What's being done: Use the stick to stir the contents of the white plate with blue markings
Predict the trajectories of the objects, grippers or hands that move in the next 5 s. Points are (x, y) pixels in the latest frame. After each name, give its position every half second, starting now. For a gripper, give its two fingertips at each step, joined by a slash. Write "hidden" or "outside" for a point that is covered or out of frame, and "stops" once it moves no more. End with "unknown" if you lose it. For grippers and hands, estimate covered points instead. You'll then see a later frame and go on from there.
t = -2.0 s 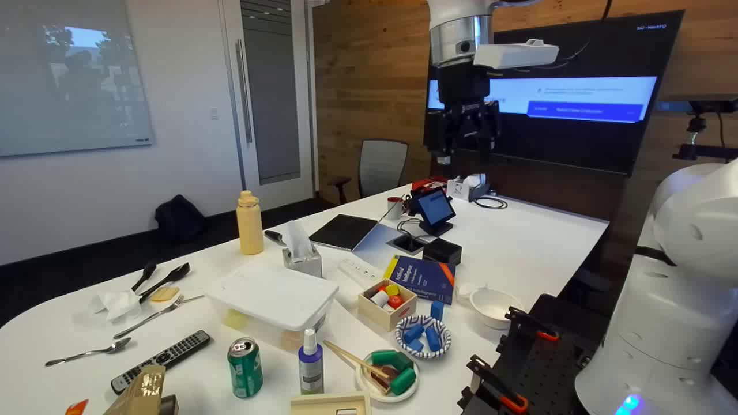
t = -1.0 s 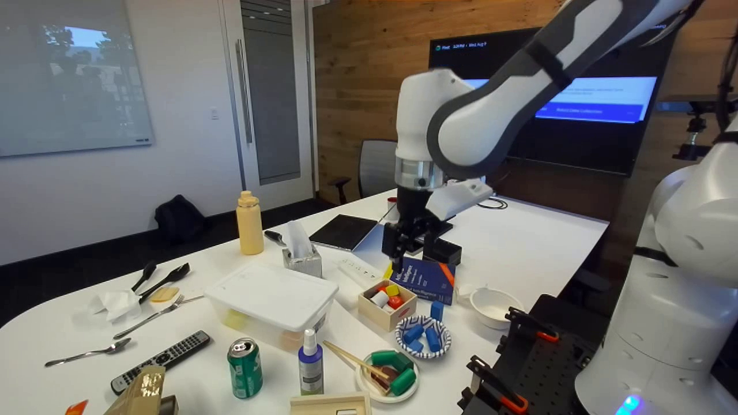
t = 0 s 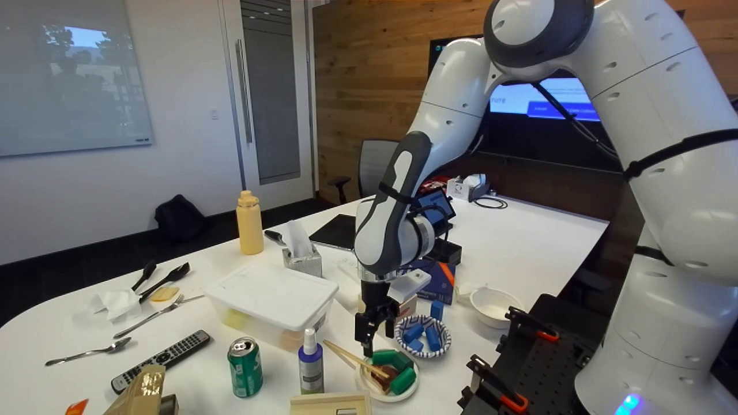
wooden stick: (357, 360) (357, 360) (357, 360) (357, 360) (357, 360) (358, 359) (360, 356) (358, 350) (359, 329) (388, 312) (423, 320)
gripper: (389, 337)/(369, 355) (382, 353)/(360, 374) (387, 359)/(363, 381) (393, 365)/(369, 387) (390, 368)/(371, 385) (385, 377)/(380, 382) (384, 377)/(381, 380) (383, 370)/(380, 372) (382, 344)/(379, 346) (410, 324)/(407, 325) (444, 326)/(440, 326)

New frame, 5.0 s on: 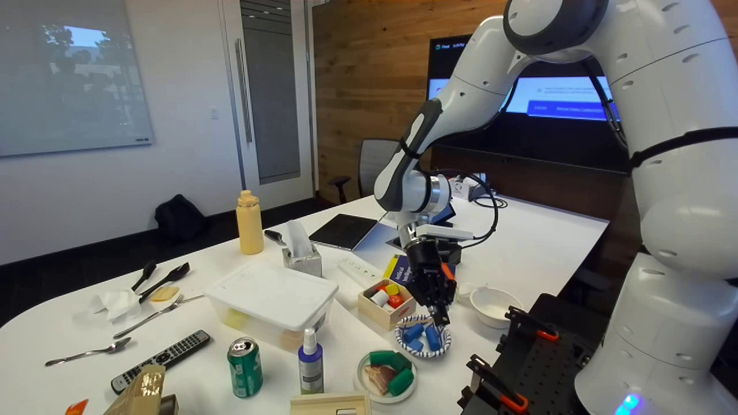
wooden stick: (423, 320) (444, 330) (447, 336) (440, 335) (427, 333) (426, 342) (434, 349) (437, 342) (432, 334) (423, 330) (419, 335)
gripper: (444, 326)/(440, 326) (468, 332)/(464, 331) (475, 340)/(471, 339) (463, 343)/(459, 342) (445, 337)/(441, 336) (446, 345)/(442, 343) (455, 353)/(450, 351) (458, 346)/(454, 344) (449, 343)/(445, 342) (437, 339)/(433, 337) (432, 342)/(428, 340)

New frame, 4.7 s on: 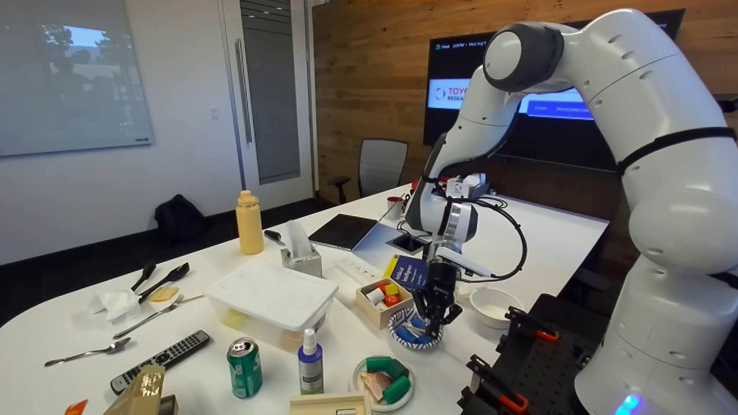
wooden stick: (419, 331) (419, 338) (425, 339) (432, 338) (428, 336) (417, 337) (412, 338) (409, 335) (406, 331) (392, 335) (382, 354)
white plate with blue markings: (415, 329) (413, 335) (415, 337) (418, 337) (415, 335) (406, 336) stops
blue blocks: (413, 331) (413, 337) (415, 339) (418, 338) (414, 336) (404, 337) stops
gripper: (434, 340)/(430, 338) (432, 344)/(428, 342) (447, 351)/(442, 349) (454, 347)/(449, 345) (441, 341)/(436, 339) (430, 342)/(425, 340) (437, 349)/(433, 346) (443, 347)/(438, 345) (433, 340)/(428, 338) (415, 333)/(411, 333) (409, 371)/(405, 372)

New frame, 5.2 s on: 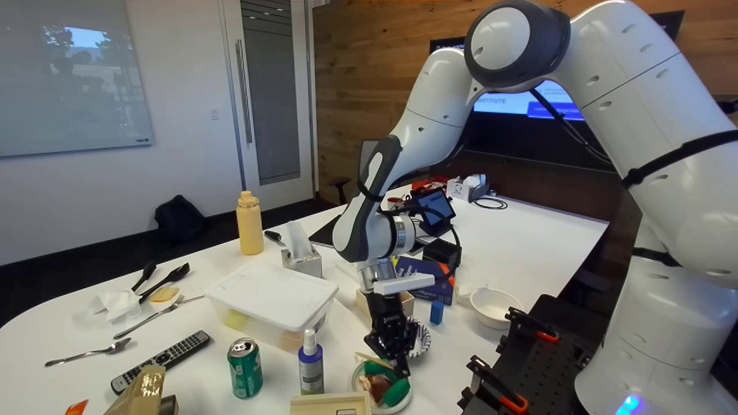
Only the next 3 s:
wooden stick: (379, 363) (367, 362) (356, 364) (353, 370) stops
gripper: (406, 375)/(402, 377) (393, 374)/(390, 376) (382, 382)/(378, 384) (381, 397)/(377, 399) (381, 399)/(377, 401) (386, 392)/(368, 402) (379, 358)/(349, 371)

